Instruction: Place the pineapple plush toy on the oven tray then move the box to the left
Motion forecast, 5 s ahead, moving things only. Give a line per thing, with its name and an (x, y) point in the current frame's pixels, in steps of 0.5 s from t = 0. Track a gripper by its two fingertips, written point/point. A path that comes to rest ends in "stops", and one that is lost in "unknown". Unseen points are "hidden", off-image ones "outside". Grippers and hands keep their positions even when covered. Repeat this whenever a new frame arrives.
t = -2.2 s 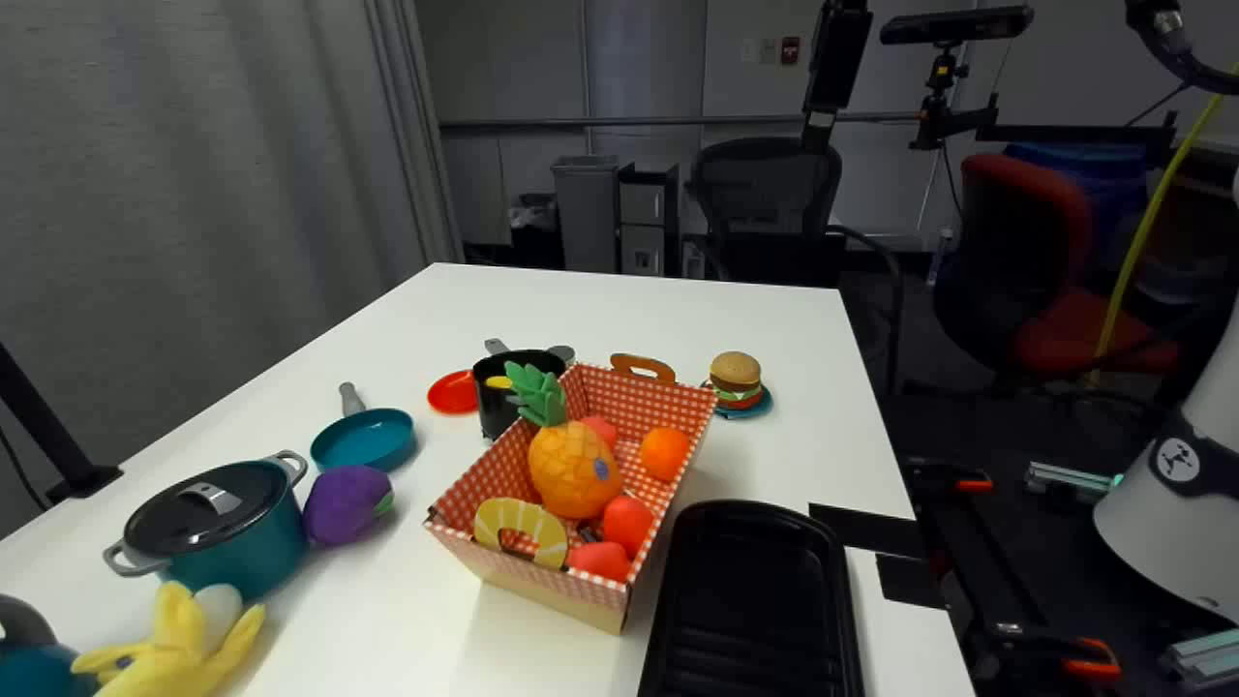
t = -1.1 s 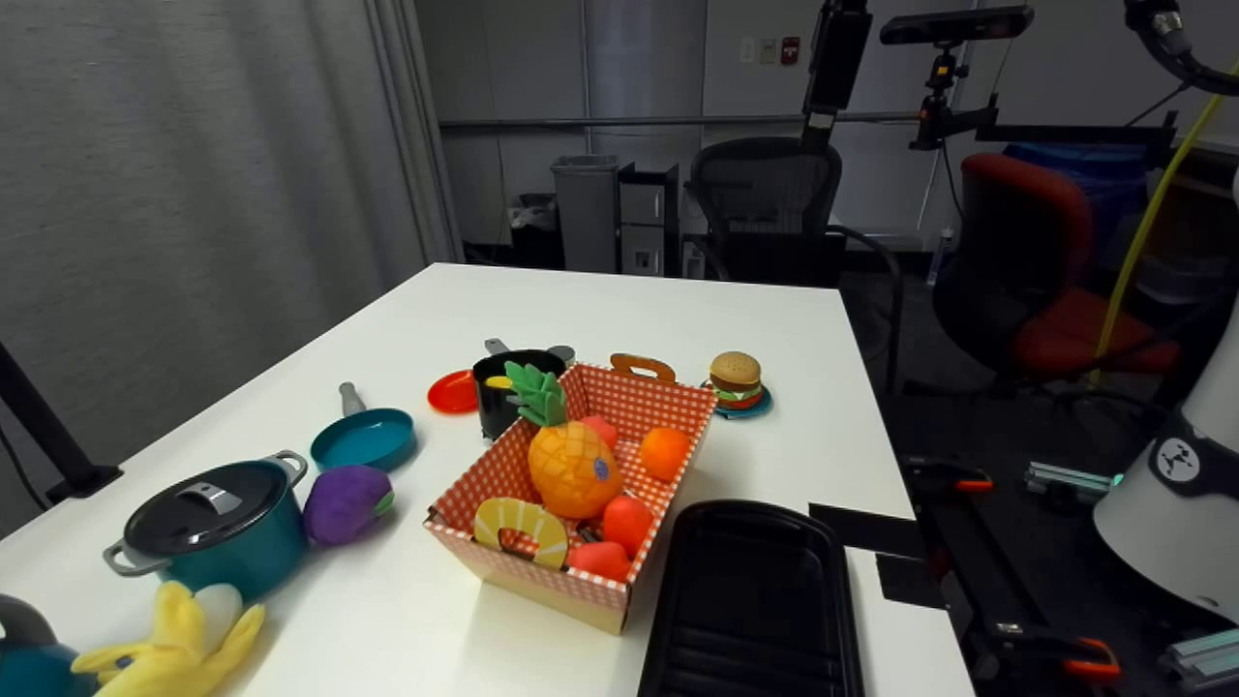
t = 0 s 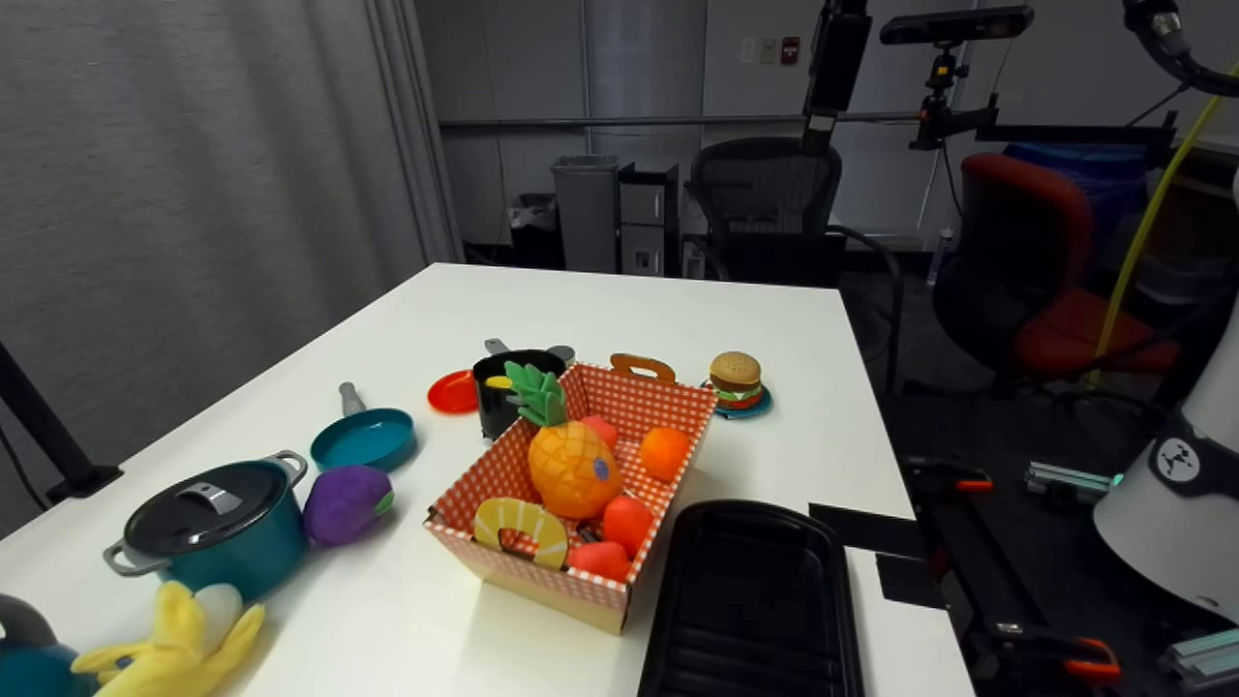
gripper: (811, 115)/(808, 154) (764, 153)/(767, 195) (697, 227)/(721, 277) (638, 289)/(663, 346) (570, 342)/(567, 401) (550, 390)/(537, 452) (552, 372)/(534, 429) (563, 369)/(544, 424) (579, 411)/(564, 470) (585, 442)/(574, 486) (562, 435)/(557, 452)

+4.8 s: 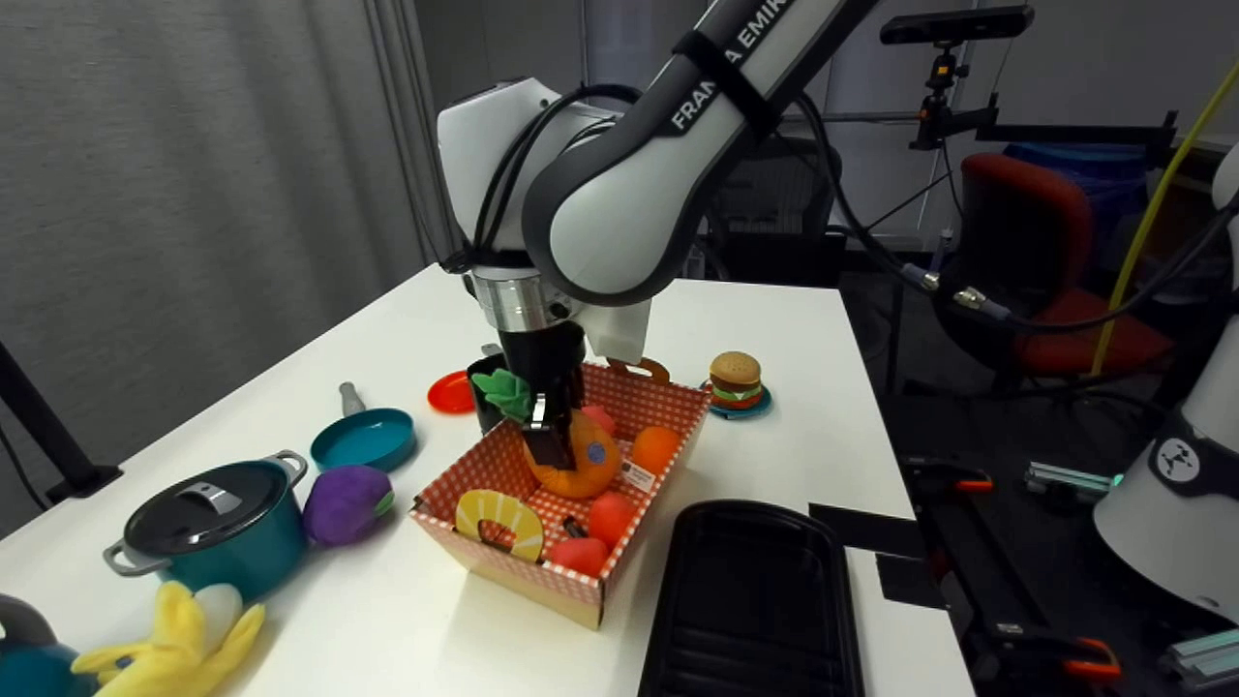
pineapple plush toy: (556, 441) (551, 466) (546, 492) (543, 519) (569, 560) (631, 494) (714, 437) (779, 407) (771, 489) (765, 554) (765, 554)
gripper: (575, 444)/(568, 470) (535, 416)/(532, 431) (532, 447)/(536, 468) (587, 517)/(605, 546) (615, 562)/(641, 594) (662, 495)/(682, 519) (734, 435)/(753, 454) (786, 380)/(829, 417) (775, 343)/(861, 413) (758, 332)/(838, 395) (670, 320)/(735, 385)

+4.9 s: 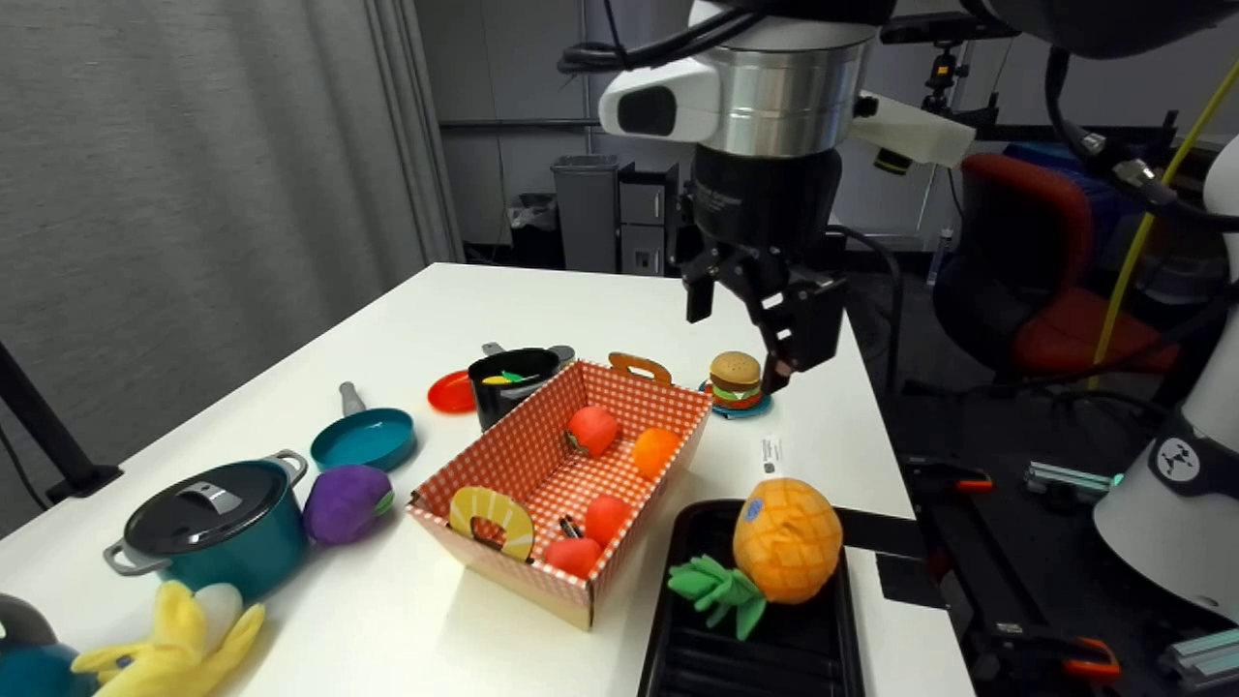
red checkered cardboard box: (561, 490) (561, 490) (561, 490) (561, 490) (561, 490) (561, 490) (561, 492) (558, 499) (550, 512) (527, 539) (491, 573)
gripper: (701, 319)/(771, 383) (601, 337)/(655, 404) (544, 358)/(593, 427) (554, 415)/(599, 475) (593, 499)/(607, 517) (595, 526)/(595, 526) (540, 545)/(540, 546) (522, 551)/(522, 552) (501, 571)/(502, 572) (479, 599)/(480, 600) (448, 652)/(449, 652)

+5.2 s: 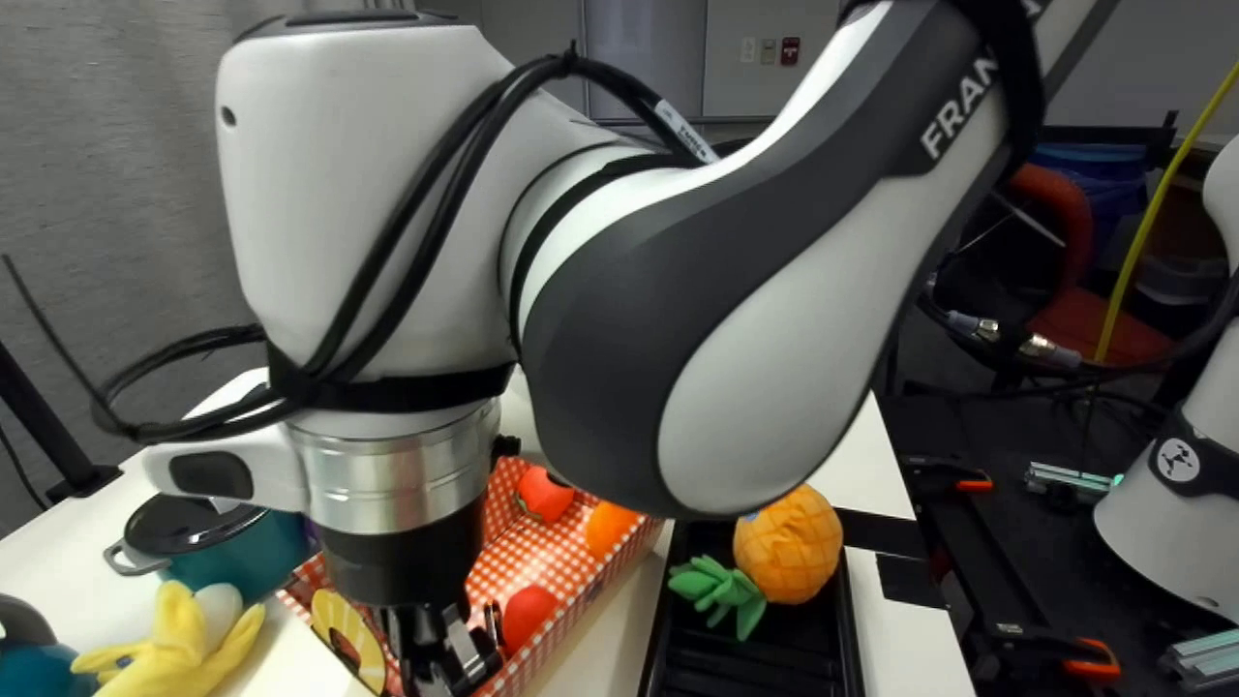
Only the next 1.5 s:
red checkered cardboard box: (476, 587) (466, 601) (456, 616) (449, 625)
gripper: (425, 681)/(426, 682) outside outside outside

